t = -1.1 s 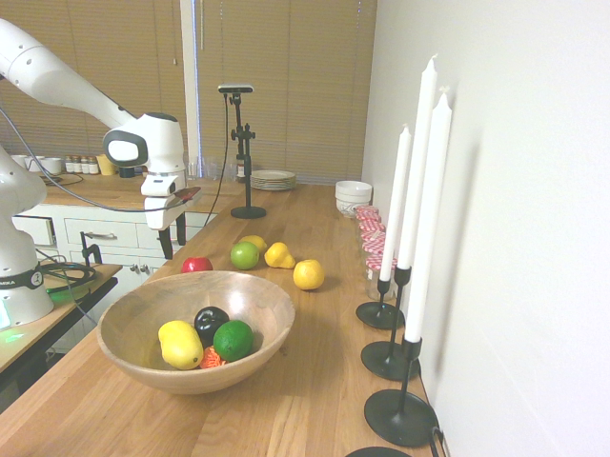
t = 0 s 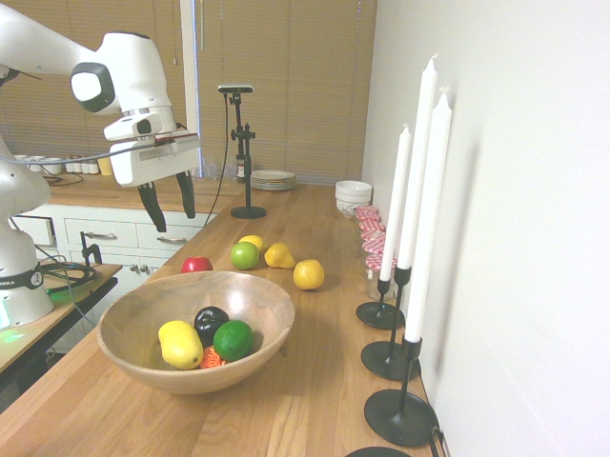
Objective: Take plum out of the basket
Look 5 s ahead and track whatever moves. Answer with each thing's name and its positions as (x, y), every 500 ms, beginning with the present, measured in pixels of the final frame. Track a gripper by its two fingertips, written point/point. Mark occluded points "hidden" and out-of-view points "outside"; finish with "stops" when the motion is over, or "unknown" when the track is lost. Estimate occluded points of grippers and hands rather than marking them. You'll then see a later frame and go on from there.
dark plum: (212, 324) (212, 324) (212, 324) (215, 321) (216, 321) (220, 321) (227, 291) (234, 261) (238, 255) (241, 255) (243, 255)
yellow mango: (180, 345) (180, 345) (180, 345) (188, 346) (189, 346) (193, 344) (190, 343) (187, 343) (184, 343) (180, 343) (176, 344)
dark green lime: (233, 340) (233, 340) (233, 340) (234, 339) (234, 339) (238, 338) (234, 335) (230, 331) (225, 331) (220, 332) (215, 333)
robot gripper: (162, 231)/(191, 218) (160, 289)/(194, 268) (176, 322)/(211, 297) (193, 329)/(224, 303) (196, 329)/(226, 303) (205, 329)/(227, 306) (210, 302)/(230, 281) (215, 275)/(233, 255) (220, 268)/(235, 251) (224, 267)/(236, 253) (228, 266)/(237, 254)

